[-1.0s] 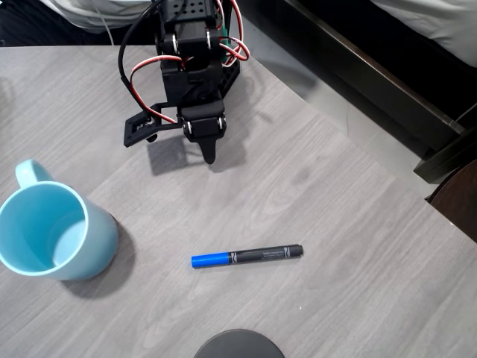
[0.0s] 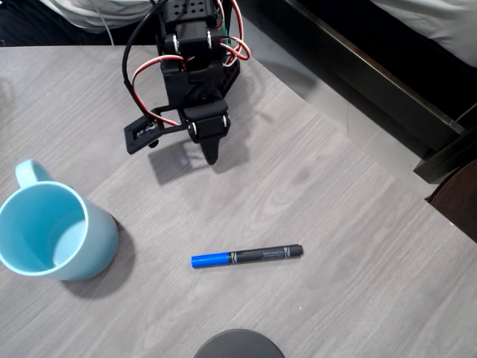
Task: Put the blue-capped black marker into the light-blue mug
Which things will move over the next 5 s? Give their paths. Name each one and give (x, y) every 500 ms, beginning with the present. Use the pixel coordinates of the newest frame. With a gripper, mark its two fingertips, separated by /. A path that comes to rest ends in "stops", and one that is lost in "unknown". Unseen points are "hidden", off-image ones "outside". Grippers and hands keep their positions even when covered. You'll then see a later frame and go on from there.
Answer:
blue-capped black marker: (247, 256) (247, 256) (247, 256) (247, 256) (246, 251) (217, 245) (109, 222) (52, 240) (53, 266) (55, 260) (56, 246)
gripper: (210, 162)/(210, 162) (197, 165)/(197, 165) (241, 225)/(241, 225) (256, 241)/(259, 259) (250, 245)/(251, 258) (241, 250)/(241, 258) (117, 218)/(107, 222) (51, 243)/(38, 243) (53, 268)/(41, 268) (112, 256)/(93, 259) (221, 206)/(221, 206)

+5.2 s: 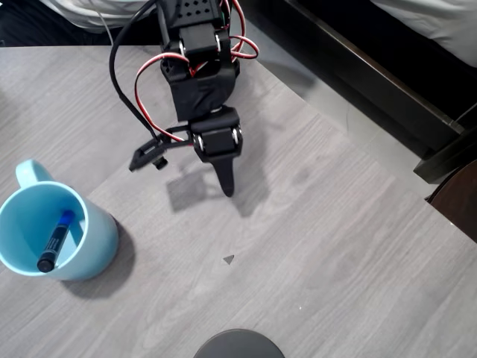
gripper: (230, 197)/(230, 197) (226, 184)/(226, 184) (222, 162)/(222, 162) (222, 161)/(222, 161) (221, 161)/(221, 161) (212, 162)/(212, 162) stops

